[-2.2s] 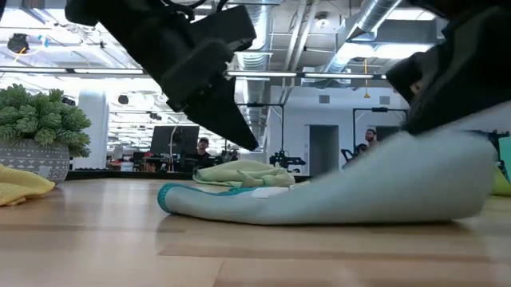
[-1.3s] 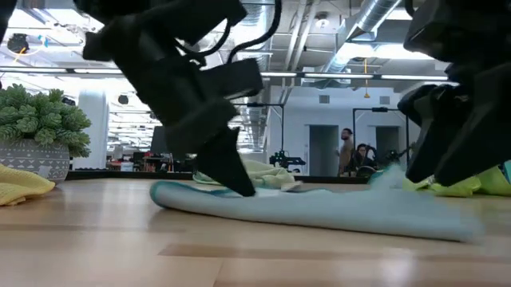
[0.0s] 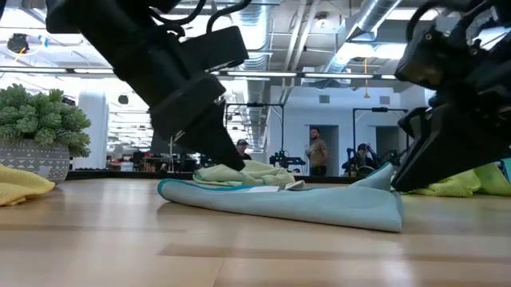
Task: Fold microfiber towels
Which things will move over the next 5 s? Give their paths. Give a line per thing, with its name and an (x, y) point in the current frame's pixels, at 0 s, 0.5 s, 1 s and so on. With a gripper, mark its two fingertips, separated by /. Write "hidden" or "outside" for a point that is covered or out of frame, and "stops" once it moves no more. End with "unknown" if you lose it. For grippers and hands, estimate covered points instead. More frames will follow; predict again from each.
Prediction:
light blue towel with teal trim: (294, 202) (294, 202) (294, 202) (294, 202) (294, 203) (305, 189) (318, 188) (326, 191) stops
robot's left gripper: (241, 169)/(241, 169) (240, 146)/(240, 146) (227, 155)/(227, 155) (220, 168)/(226, 172) (231, 157)/(240, 164) (243, 136)/(250, 142) (248, 124)/(248, 132) (318, 128)/(314, 154) (353, 133)/(348, 154) (351, 142)/(344, 160) (335, 169)/(333, 195)
robot's right gripper: (399, 189)/(394, 187) (440, 175)/(431, 175) (419, 160)/(416, 159) (394, 162)/(393, 162) (378, 177)/(383, 179) (366, 164)/(365, 164) (387, 134)/(384, 134) (383, 137)/(380, 138) (383, 138)/(380, 139) (383, 138)/(380, 139) (389, 141)/(385, 141)

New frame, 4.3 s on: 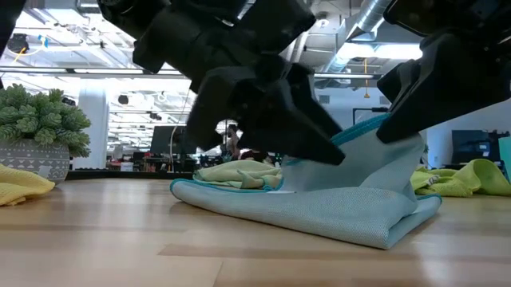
light blue towel with teal trim: (326, 191) (325, 188) (324, 186) (326, 147) (332, 102) (311, 94) (282, 106) (271, 119) (263, 108) hidden (308, 41)
robot's left gripper: (349, 145)/(342, 163) (348, 150)/(344, 172) (307, 173)/(305, 181) (278, 36)/(278, 36) outside outside (231, 53)/(231, 53) (142, 63)/(142, 63) outside outside outside
robot's right gripper: (382, 138)/(380, 139) (384, 139)/(381, 139) (392, 143)/(390, 143) (389, 7)/(387, 9) outside outside (352, 50)/(352, 50) (497, 103)/(486, 105) outside outside outside

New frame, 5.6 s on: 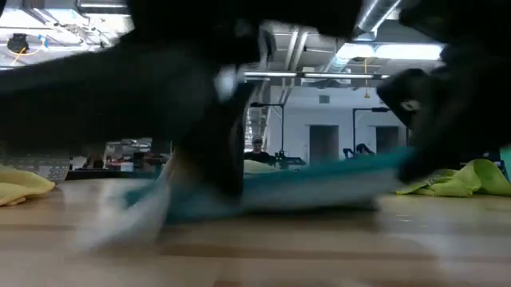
light blue towel with teal trim: (267, 191) (281, 185) (295, 179) (306, 175) (313, 173) (325, 167) (318, 169) (315, 182) (317, 181) (320, 176) (332, 168)
robot's left gripper: (231, 193)/(231, 193) (227, 138)/(227, 138) (246, 104)/(246, 104) (271, 123)/(271, 123) (261, 134)/(261, 134) (280, 129)/(280, 129) (275, 136)/(275, 136) (270, 164)/(270, 164) (246, 160)/(247, 165) (215, 156)/(214, 163) (226, 191)/(226, 195)
robot's right gripper: (401, 177)/(397, 176) outside (464, 141)/(460, 141) (383, 155)/(382, 155) (349, 154)/(349, 154) (381, 125)/(381, 125) (357, 139)/(357, 139) (354, 165)/(354, 165) (351, 187)/(351, 186) (338, 153)/(338, 153) (353, 105)/(352, 105)

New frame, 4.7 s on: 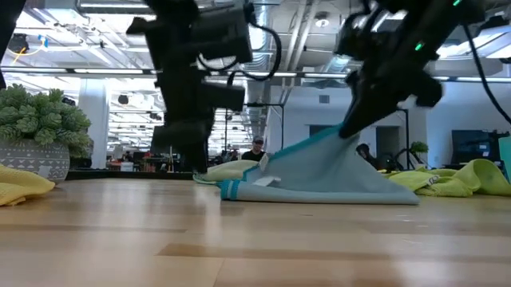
light blue towel with teal trim: (321, 175) (339, 163) (347, 167) (360, 186) (370, 189) (371, 180) (361, 156) (348, 153) (328, 158) (293, 173) (291, 173)
robot's left gripper: (203, 168)/(201, 173) (242, 188)/(242, 191) (260, 123)/(259, 124) (323, 111)/(320, 112) (334, 175)/(342, 188) (345, 184)/(345, 184) (333, 88)/(333, 88) (273, 39)/(273, 39) (240, 94)/(240, 94) (225, 132)/(225, 132) (234, 116)/(234, 116)
robot's right gripper: (343, 136)/(342, 136) (358, 95)/(357, 95) (378, 114)/(376, 114) (494, 208)/(484, 206) (472, 186)/(464, 185) (489, 194)/(482, 192) (445, 116)/(443, 116) outside (406, 113)/(404, 113) (351, 143)/(351, 142) (357, 145)/(357, 145)

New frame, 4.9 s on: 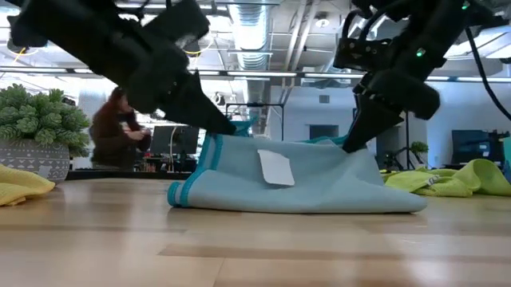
light blue towel with teal trim: (291, 175) (287, 163) (284, 168) (283, 172) (281, 167) (280, 163) (275, 163) (270, 166) (268, 168) (265, 169) (275, 136)
robot's left gripper: (233, 131)/(233, 131) (210, 55)/(210, 55) (210, 125)/(210, 125) (223, 61)/(223, 61) (220, 50)/(220, 50) (210, 94)/(210, 94) (206, 87)/(206, 87) (206, 87)/(206, 87) (206, 87)/(206, 87) (206, 87)/(206, 87) (207, 37)/(207, 37)
robot's right gripper: (348, 149)/(347, 148) (441, 91)/(435, 93) (336, 134)/(335, 134) (419, 78)/(413, 81) (500, 9)/(486, 16) (362, 101)/(359, 102) (380, 136)/(365, 144) (382, 125)/(365, 139) (407, 143)/(391, 152) (389, 149)/(375, 158) (375, 62)/(372, 65)

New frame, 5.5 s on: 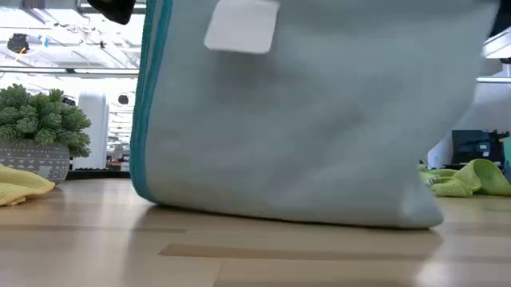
light blue towel with teal trim: (299, 100) (280, 128) (305, 85) (299, 88) (307, 92) (321, 128) (329, 143) (335, 153) (341, 160) (347, 163) (347, 163)
robot's left gripper: outside (206, 1)/(206, 1) outside outside (296, 8)/(296, 8) outside (281, 12)/(281, 12) outside (287, 68)/(291, 67) (353, 20)/(362, 2) (360, 30)/(362, 25)
robot's right gripper: outside (406, 21)/(402, 25) outside outside outside outside/(499, 136) (500, 29)/(433, 61) (329, 66)/(315, 73) (354, 75)/(349, 77) (363, 89)/(358, 90) (363, 90)/(358, 91)

